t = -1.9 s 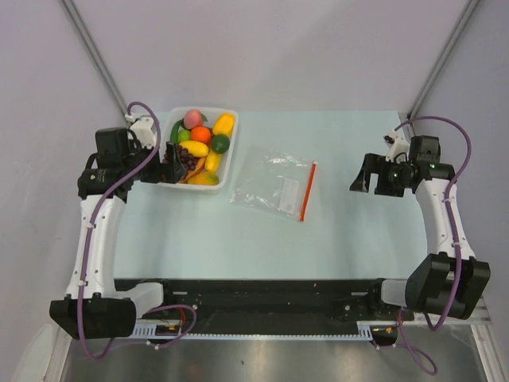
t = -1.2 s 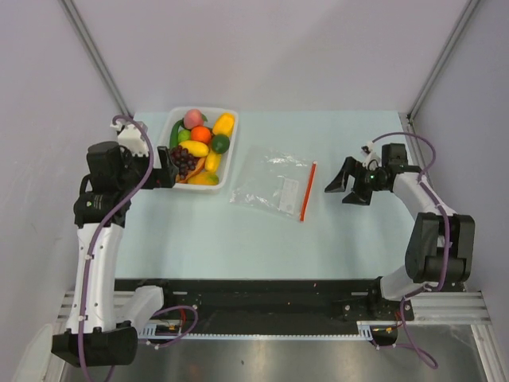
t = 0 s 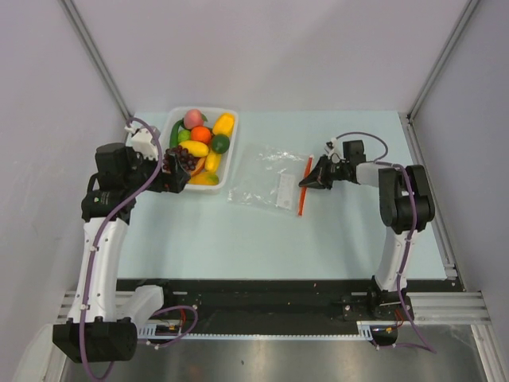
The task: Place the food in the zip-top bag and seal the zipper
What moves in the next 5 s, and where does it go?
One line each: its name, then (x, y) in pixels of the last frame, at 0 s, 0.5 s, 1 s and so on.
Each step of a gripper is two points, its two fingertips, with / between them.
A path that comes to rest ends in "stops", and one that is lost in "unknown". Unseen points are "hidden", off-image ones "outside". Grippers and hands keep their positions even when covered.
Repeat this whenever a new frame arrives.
clear zip-top bag with orange zipper: (271, 179) (270, 189) (268, 203) (279, 189) (290, 173) (276, 174) (266, 175) (287, 187) (294, 194) (275, 190) (270, 189)
robot's left gripper: (163, 171)/(189, 175) (161, 152)/(187, 158) (181, 148)/(205, 157) (191, 160)/(211, 162) (232, 163)/(251, 165) (257, 158)/(276, 157) (262, 154)/(281, 154) (274, 159)/(274, 159) (283, 159)/(283, 159) (284, 158)/(284, 158) (259, 207)/(268, 233)
robot's right gripper: (300, 184)/(300, 184) (319, 147)/(319, 147) (320, 202)/(320, 202) (316, 188)/(316, 188) (305, 178)/(305, 178) (282, 176)/(282, 176) (274, 177)/(274, 177) (275, 176)/(282, 172) (320, 164)/(343, 154) (307, 189)/(326, 183) (328, 179)/(349, 180)

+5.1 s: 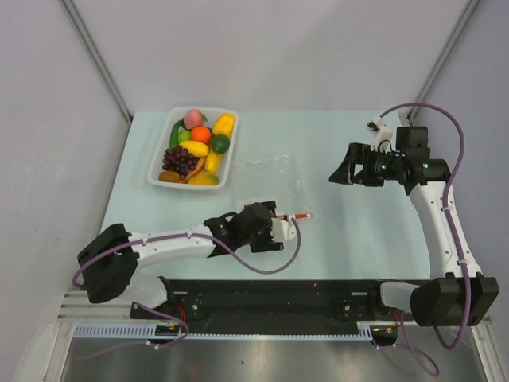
clear zip-top bag with orange zipper: (270, 189) (272, 186) (276, 181) (316, 159) (317, 177) (312, 184) (308, 189) (302, 194) (289, 197) stops
robot's left gripper: (262, 209)/(267, 236) (268, 207)/(269, 222) (284, 188)/(284, 188) (311, 143)/(311, 143) (318, 168)/(318, 168) (304, 173)/(304, 173) (281, 172)/(281, 172) (266, 183)/(266, 183) (243, 182)/(264, 185) (186, 117)/(209, 114) (182, 116)/(204, 112)
robot's right gripper: (331, 178)/(351, 180) (340, 175)/(361, 178) (349, 172)/(372, 172) (350, 164)/(370, 166) (317, 162)/(339, 163) (335, 167)/(336, 167) (340, 171)/(340, 171) (324, 171)/(324, 171) (306, 178)/(306, 178) (301, 175)/(301, 175) (301, 175)/(301, 175)

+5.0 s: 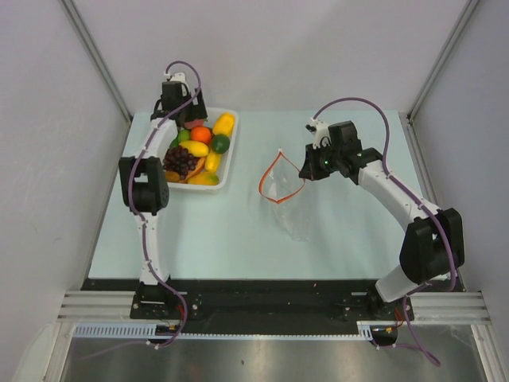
clear zip-top bag with orange zipper: (287, 196) (287, 195) (288, 193) (289, 192) (284, 182) stops
pink peach: (193, 119) (196, 121) (208, 109) (266, 174) (294, 194) (292, 200) stops
robot's left gripper: (182, 116)/(204, 112) (189, 125)/(204, 122) (191, 110)/(207, 109) (263, 182)/(273, 189) (254, 150)/(271, 159) (213, 133)/(233, 140) (211, 144)/(227, 149) (209, 156)/(225, 154) (214, 154)/(229, 149) (215, 150)/(229, 145) (217, 149)/(227, 145)
robot's right gripper: (301, 175)/(301, 175) (300, 176)/(300, 176) (301, 173)/(301, 173) (297, 172)/(297, 172) (289, 161)/(289, 161) (293, 159)/(293, 159) (300, 159)/(300, 159) stops

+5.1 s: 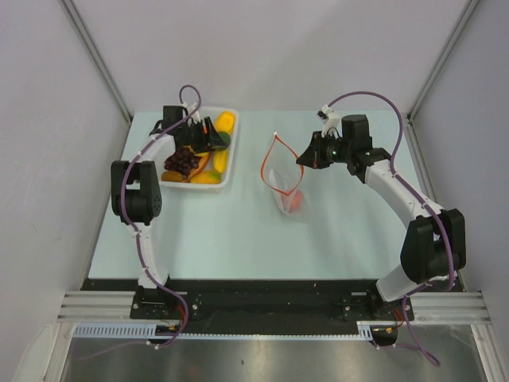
pink peach: (292, 201) (292, 201) (294, 200) (298, 199) (299, 199) (299, 199) (299, 199) (299, 199) (300, 199) (301, 199) (304, 201)
dark green lime: (221, 140) (243, 145) (283, 167) (287, 180) (289, 181) (289, 181) (289, 181) (289, 181) (291, 182) (293, 182) hidden
yellow bell pepper: (225, 123) (225, 123) hidden (225, 125) (225, 125) (226, 124) (225, 121) (234, 111) (263, 126) (290, 171) (295, 177)
robot's left gripper: (216, 149)/(226, 145) (227, 136)/(238, 140) (271, 168)/(282, 181) (228, 106)/(248, 119) (211, 109)/(229, 122) (214, 114)/(231, 127) (218, 118)/(230, 128) (214, 96)/(228, 106) (282, 121)/(292, 136) (282, 146)/(296, 161) (195, 117)/(218, 118)
robot's right gripper: (298, 161)/(298, 161) (298, 161)/(298, 161) (300, 160)/(300, 160) (303, 159)/(303, 159) (304, 159)/(304, 159) (305, 158)/(305, 158) (305, 158)/(305, 158) (304, 158)/(304, 158) (304, 157)/(304, 157) (310, 154)/(310, 154) (311, 152)/(311, 152)

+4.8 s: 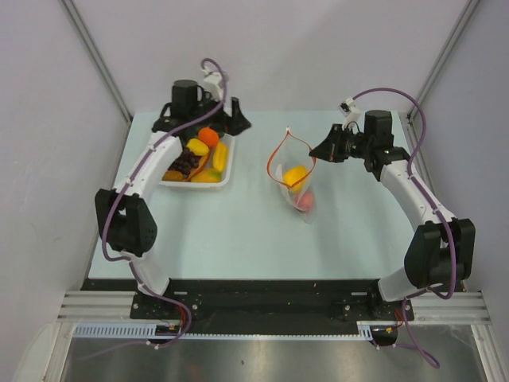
round orange: (208, 137) (208, 137) (208, 137) (211, 131) (265, 136) (293, 167) (293, 185) stops
yellow mango: (196, 146) (194, 146) (194, 147) (194, 147) (194, 146) (193, 146) (195, 146) (196, 146) (197, 145) (199, 144) (205, 140)
robot's left gripper: (231, 118)/(251, 125) (191, 127)/(213, 127) (197, 131)/(218, 135) (203, 137)/(217, 140) (253, 111)/(267, 121) (285, 150)/(298, 168) (249, 121)/(269, 134) (193, 135)/(214, 138) (179, 143)/(201, 151) (174, 153)/(196, 162) (182, 156)/(193, 159)

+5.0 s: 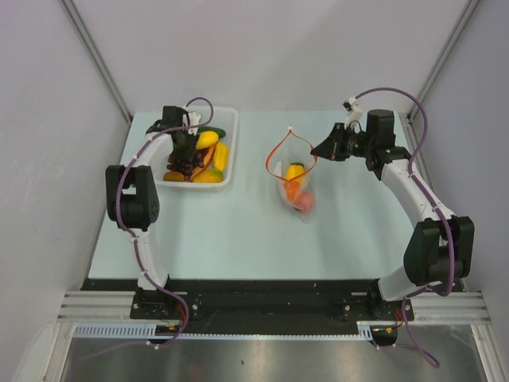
clear zip-top bag with orange zipper: (293, 174) (293, 174) (292, 174) (292, 175) (291, 178) (290, 179) (290, 179) (285, 178) (281, 177) stops
pink peach: (304, 201) (304, 201) (304, 201) (304, 201) (305, 201) (308, 201) (309, 201) (285, 206) (268, 210) stops
yellow bell pepper: (294, 176) (293, 176) (293, 176) (293, 176) (296, 181) (293, 185) (293, 186) (275, 183) (263, 182) stops
round orange: (292, 189) (291, 189) (291, 189) (290, 189) (288, 192) (289, 196) (289, 197) (275, 195) (265, 193) stops
bunch of purple grapes: (185, 161) (191, 159) (239, 143) (288, 128) (287, 162) (287, 173) (287, 174) (284, 178) (282, 183) stops
robot's left gripper: (183, 157)/(192, 159) (188, 151)/(188, 151) (204, 123)/(204, 123) (279, 112)/(279, 112) (283, 153)/(285, 155) (251, 149)/(268, 161) (264, 170)/(264, 170) (276, 148)/(276, 148) (230, 133)/(248, 139) (193, 130)/(213, 139) (196, 143)/(209, 150)

